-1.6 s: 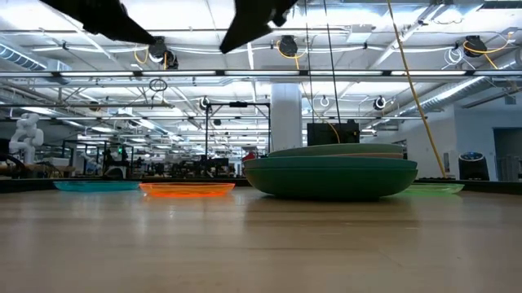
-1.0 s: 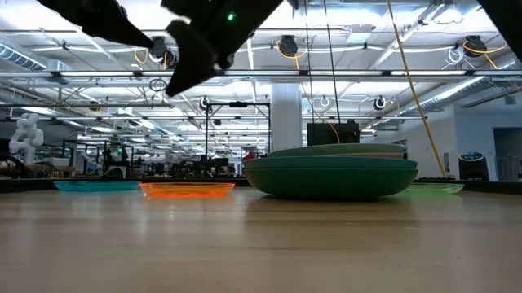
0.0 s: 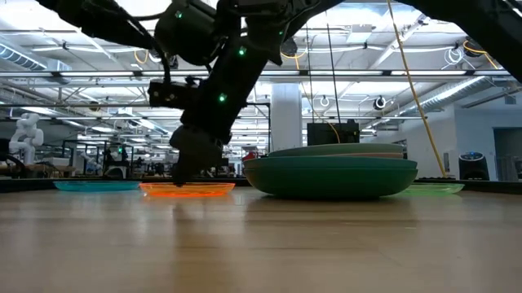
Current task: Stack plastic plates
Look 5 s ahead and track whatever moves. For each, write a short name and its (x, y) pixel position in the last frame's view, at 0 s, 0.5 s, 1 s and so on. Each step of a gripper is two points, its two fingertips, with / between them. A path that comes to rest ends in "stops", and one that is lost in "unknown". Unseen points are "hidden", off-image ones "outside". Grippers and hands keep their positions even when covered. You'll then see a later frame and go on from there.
translucent orange plate: (187, 190) (188, 188) (188, 186) (189, 184) (187, 171) (193, 136) (253, 110) (311, 111) hidden hidden hidden
robot's right gripper: (182, 178)/(186, 170) (185, 181)/(189, 174) (184, 191)/(188, 185) (185, 188)/(186, 187) (182, 172)/(182, 171) (185, 122)/(185, 122) (242, 91)/(242, 91) (307, 95)/(307, 95) (311, 91)/(312, 91) (308, 91)/(310, 89) (318, 92)/(319, 88)

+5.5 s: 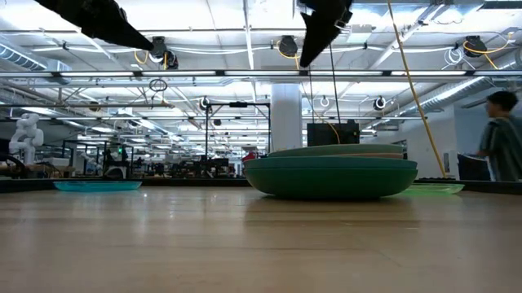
translucent light green plate: (426, 189) (426, 189) (426, 189) (426, 189) (426, 189) (426, 189) (426, 189) (426, 189) (426, 189) (425, 188) (413, 184)
robot's right gripper: (301, 65)/(302, 64) (378, 109)/(381, 110) (410, 127)/(419, 128) (419, 143)/(433, 143) (419, 154)/(431, 152) (418, 168)/(428, 167) (426, 177)/(436, 176) (419, 177)/(429, 176) (422, 184)/(432, 183) (425, 186)/(431, 185) (421, 180)/(423, 180)

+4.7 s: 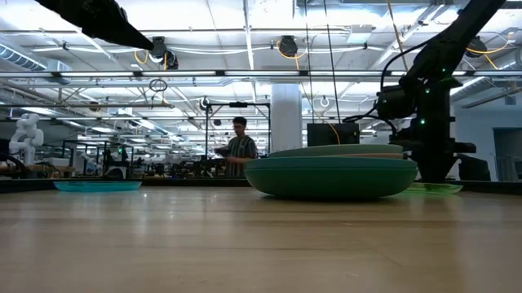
translucent light green plate: (424, 188) (406, 180) (385, 167) (356, 140) (327, 115) (323, 116) (335, 135) hidden hidden hidden hidden
robot's left gripper: (155, 48)/(155, 47) (155, 48)/(155, 47) (155, 48)/(155, 47) (156, 47)/(155, 47) (156, 47)/(155, 47) (156, 47)/(155, 47) (157, 45)/(156, 45) (157, 46)/(157, 45) (163, 79)/(163, 78) (139, 147)/(140, 147) (119, 172)/(122, 173)
robot's right gripper: (425, 185)/(429, 185) (421, 180)/(423, 180) (393, 157)/(393, 157) (369, 130)/(369, 130) (346, 109)/(346, 109) (341, 105)/(341, 105) (340, 108)/(343, 110) (337, 106)/(345, 110) (322, 103)/(325, 104) (323, 76)/(323, 76) (348, 63)/(347, 65)

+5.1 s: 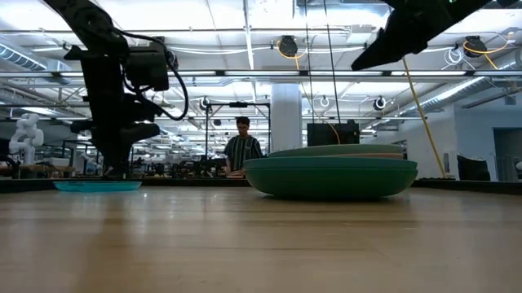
translucent blue plate: (97, 186) (97, 186) (97, 186) (97, 186) (97, 186) (97, 186) (96, 186) (93, 186) (131, 161) (195, 115) (272, 49)
robot's left gripper: (123, 173)/(125, 173) (122, 169)/(131, 172) (122, 169)/(133, 172) (127, 167)/(138, 171) (128, 167)/(139, 170) (124, 177)/(134, 181) (119, 183)/(129, 190) (122, 186)/(124, 187) (134, 169)/(134, 170) (206, 102)/(206, 102) (271, 26)/(271, 26)

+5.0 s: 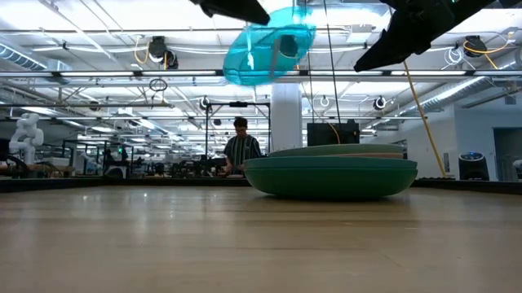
translucent blue plate: (270, 46) (300, 79) (313, 103) (325, 125) hidden hidden hidden hidden hidden hidden hidden
robot's left gripper: (269, 23)/(269, 23) (304, 59)/(304, 59) (326, 74)/(326, 74) (326, 73)/(327, 72) (323, 76)/(328, 74) (282, 75)/(283, 75) (205, 36)/(205, 36) (154, 29)/(154, 29) (132, 44)/(132, 44) (130, 75)/(129, 75) (129, 76)/(129, 76)
robot's right gripper: (353, 60)/(352, 64) (374, 16)/(367, 27) outside/(379, 9) outside/(380, 10) outside/(380, 10) outside/(382, 6) (418, 4)/(406, 12) (428, 7)/(417, 14) (419, 25)/(411, 30) (414, 58)/(406, 64) (414, 67)/(405, 73)

